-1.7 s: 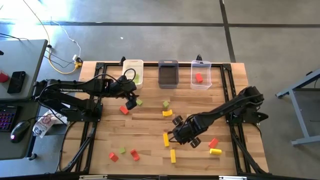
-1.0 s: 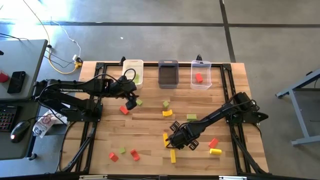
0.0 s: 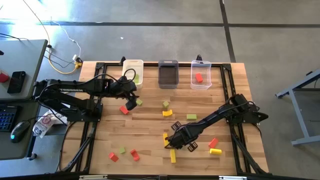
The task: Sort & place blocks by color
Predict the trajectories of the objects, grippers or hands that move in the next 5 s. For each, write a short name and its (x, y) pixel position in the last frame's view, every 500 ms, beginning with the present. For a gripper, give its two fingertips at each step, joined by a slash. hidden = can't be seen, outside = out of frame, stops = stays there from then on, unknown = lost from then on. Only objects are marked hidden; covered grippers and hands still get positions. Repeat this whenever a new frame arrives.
robot's right gripper: (182, 139)/(180, 136) (177, 130)/(176, 128) (171, 114)/(170, 111) (170, 94)/(171, 92) (172, 77)/(172, 74) (170, 75)/(171, 72) (170, 75)/(172, 73) (171, 75)/(173, 72) (171, 75)/(174, 72) (176, 78)/(179, 74) (181, 91)/(183, 87)

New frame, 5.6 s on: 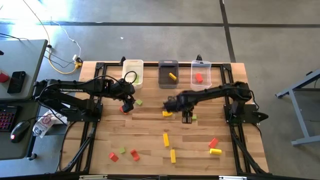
green rectangular block: (191, 117) hidden hidden hidden hidden hidden hidden (173, 109) (163, 99) (158, 93) (156, 93)
robot's left gripper: (134, 94)/(135, 100) (134, 94)/(135, 100) (134, 94)/(135, 100) (134, 94)/(135, 100) (134, 94)/(135, 100) (134, 94)/(135, 99) (137, 92)/(138, 98) (144, 91)/(144, 98) (148, 89)/(149, 96) (152, 90)/(152, 96) (153, 87)/(153, 94)
robot's right gripper: (188, 112)/(189, 106) (196, 122)/(195, 117) (195, 119)/(195, 114) (193, 119)/(193, 114) (192, 120)/(192, 114) (194, 119)/(194, 116) (188, 116)/(189, 114) (173, 113)/(173, 110) (162, 102)/(163, 99) (156, 96)/(157, 92) (154, 95)/(155, 92)

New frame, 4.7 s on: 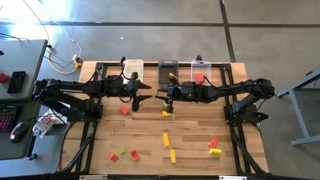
green rectangular block: (157, 93) (155, 93) (154, 94) (154, 94) (154, 93) (153, 93) (147, 88) (139, 80) hidden hidden hidden
robot's left gripper: (152, 89)/(153, 95) (153, 90)/(153, 96) (154, 91)/(154, 98) (155, 90)/(154, 97) (158, 90)/(158, 97) (158, 92)/(158, 95) (148, 86)/(149, 90) (136, 72)/(138, 74) (132, 70)/(134, 72) (133, 74)/(135, 77) (129, 73)/(133, 78)
robot's right gripper: (155, 96)/(156, 92) (154, 96)/(155, 92) (154, 98)/(154, 95) (153, 98)/(153, 94) (153, 98)/(153, 94) (153, 99)/(153, 94) (155, 99)/(156, 92) (157, 103)/(158, 96) (158, 106)/(159, 98) stops

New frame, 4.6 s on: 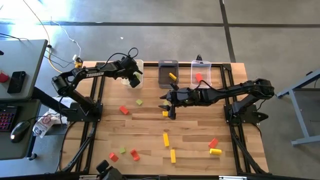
robot's left gripper: (133, 73)/(135, 77) (129, 72)/(133, 78) (130, 81)/(133, 87) (132, 92)/(132, 100) (133, 107)/(131, 116) (136, 125)/(130, 133) (136, 138)/(130, 145) (137, 147)/(130, 153) stops

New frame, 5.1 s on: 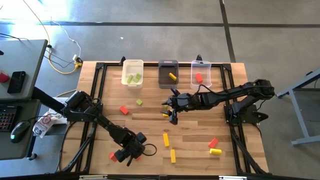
red arch block: (136, 156) (138, 150) (144, 142) (154, 129) (166, 119) (169, 114) (169, 111) (169, 111) hidden hidden hidden
robot's left gripper: (136, 150)/(131, 154) (136, 147)/(134, 149) (143, 137)/(141, 140) (153, 125)/(151, 128) (165, 116)/(164, 119) (170, 112)/(169, 115) (172, 110)/(172, 114) (172, 110)/(172, 114) (171, 109)/(172, 115) (167, 108)/(168, 115) (162, 105)/(163, 112)
robot's right gripper: (161, 112)/(162, 105) (161, 112)/(162, 105) (162, 118)/(162, 111) (169, 120)/(168, 113) (172, 120)/(173, 112) (173, 120)/(173, 112) (175, 117)/(175, 110) (175, 114)/(175, 110) (176, 113)/(176, 109) (183, 107)/(185, 103) (192, 93)/(194, 90)

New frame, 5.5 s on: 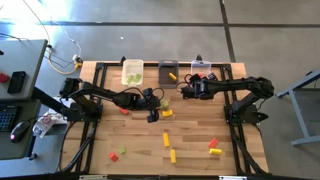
robot's left gripper: (159, 102)/(160, 108) (151, 98)/(152, 105) (149, 100)/(150, 107) stops
robot's right gripper: (199, 81)/(202, 79) (202, 78)/(205, 76) (201, 75)/(204, 74) (200, 75)/(205, 73) (198, 77)/(203, 74) (192, 80)/(197, 77) (182, 88)/(186, 85) (177, 93)/(181, 90) (174, 99)/(177, 93) (174, 108)/(175, 101) (171, 114)/(171, 107)

